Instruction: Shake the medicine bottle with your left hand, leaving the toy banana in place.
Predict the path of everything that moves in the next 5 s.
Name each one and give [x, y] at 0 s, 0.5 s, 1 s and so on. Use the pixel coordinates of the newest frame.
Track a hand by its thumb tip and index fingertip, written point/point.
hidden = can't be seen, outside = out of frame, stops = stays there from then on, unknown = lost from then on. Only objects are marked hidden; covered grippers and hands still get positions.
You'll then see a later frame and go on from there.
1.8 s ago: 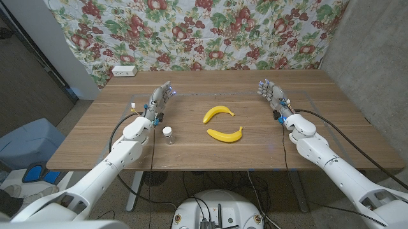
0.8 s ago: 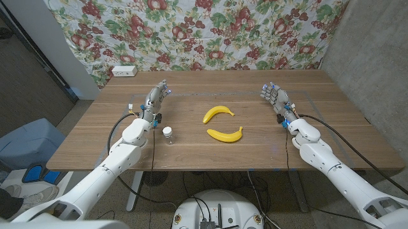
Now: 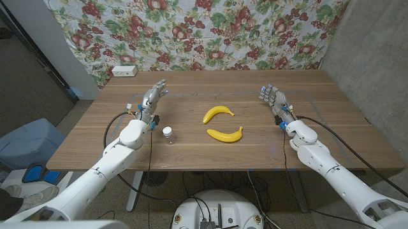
left robot hand: [164, 85]/[165, 80] [163, 86]/[163, 80] [163, 87]/[162, 82] [163, 90]/[162, 84] [163, 92]/[161, 87] [163, 95]/[160, 89] [163, 99]/[160, 92] [164, 102]/[160, 95] [165, 106]/[162, 99] [167, 110]/[163, 102] [168, 114]/[164, 106]
right robot hand: [272, 88]/[269, 85] [270, 89]/[268, 85] [269, 90]/[267, 86] [268, 90]/[265, 86] [267, 90]/[264, 86] [265, 90]/[263, 86] [264, 90]/[262, 86] [263, 90]/[260, 86] stops

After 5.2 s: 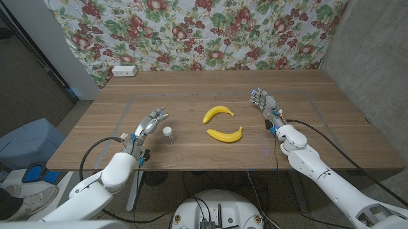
left robot hand: [168, 115]/[164, 108] [169, 118]/[165, 110] [170, 121]/[165, 113] [172, 123]/[165, 114] [175, 127]/[167, 116] [178, 130]/[169, 118] [176, 132]/[171, 120] [174, 134]/[172, 121] [173, 136]/[172, 123] [173, 137]/[171, 126] [172, 136]/[171, 129]
right robot hand: [261, 92]/[258, 88] [262, 93]/[259, 89] [263, 94]/[259, 89] [263, 94]/[261, 90] [265, 94]/[262, 90] [266, 95]/[264, 90] [269, 95]/[267, 91] [271, 96]/[270, 92] [273, 97]/[271, 93] stops

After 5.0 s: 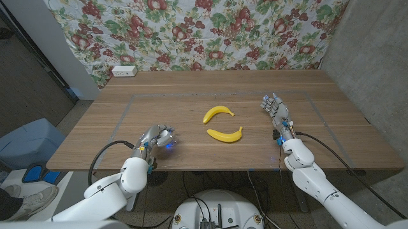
clear medicine bottle with white cap: [166, 137] [163, 139] [160, 138] [159, 135] [159, 132] [159, 128] [158, 125] [156, 121] [152, 118] [146, 115] [141, 112]
left robot hand: [172, 136]/[171, 129] [170, 139]/[168, 130] [168, 135]/[167, 128] [168, 132]/[167, 125] [168, 128]/[168, 122] [169, 123]/[170, 118] [169, 119]/[169, 114] [167, 116]/[167, 111] [163, 113]/[163, 107] [158, 109]/[157, 103] [152, 106]/[151, 99]
right robot hand: [275, 97]/[274, 93] [276, 98]/[274, 94] [276, 98]/[274, 94] [275, 98]/[273, 94] [274, 97]/[272, 94] [272, 97]/[271, 93] [270, 96]/[269, 92] [269, 95]/[267, 92] stops

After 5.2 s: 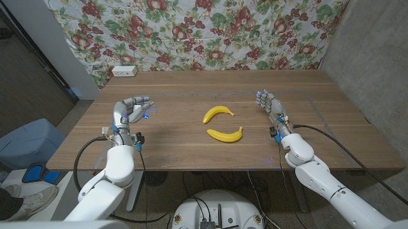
clear medicine bottle with white cap: [138, 111] [144, 112] [152, 115] [158, 116] [153, 110] [148, 105] [144, 101] [150, 103] [158, 105] [156, 104] [155, 103]
left robot hand: [150, 105]/[149, 98] [155, 105]/[155, 100] [163, 109]/[164, 104] [169, 112]/[171, 106] [165, 106]/[165, 100] [160, 101]/[159, 94] [157, 98]/[155, 90] [162, 100]/[162, 93] [169, 103]/[170, 97] [167, 102]/[168, 96] [165, 101]/[167, 94]

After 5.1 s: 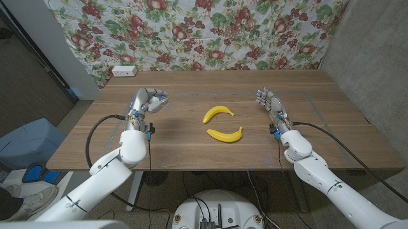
clear medicine bottle with white cap: [154, 103] [146, 97] [144, 97] [154, 102] [157, 104] [158, 104] [151, 100] [151, 100] [155, 103] stops
left robot hand: [165, 101]/[166, 94] [158, 94]/[157, 87] [156, 94]/[155, 85] [165, 100]/[166, 92] [168, 102]/[169, 95] [169, 103]/[170, 95] [163, 97]/[163, 90] [163, 97]/[162, 90] [167, 101]/[167, 94] [170, 104]/[172, 98] [168, 102]/[169, 96]

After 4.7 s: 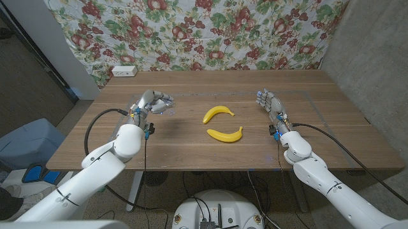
clear medicine bottle with white cap: [161, 106] [154, 103] [152, 102] [154, 103] [160, 106] [159, 106] [155, 102] [152, 100] [156, 103] [161, 105] [159, 104]
left robot hand: [171, 105]/[173, 99] [166, 101]/[166, 94] [164, 99]/[164, 92] [166, 100]/[166, 93] [171, 105]/[172, 98] [171, 104]/[171, 98] [167, 100]/[166, 93] [164, 97]/[163, 90] [167, 100]/[168, 93] [172, 105]/[173, 98] [169, 103]/[171, 96]

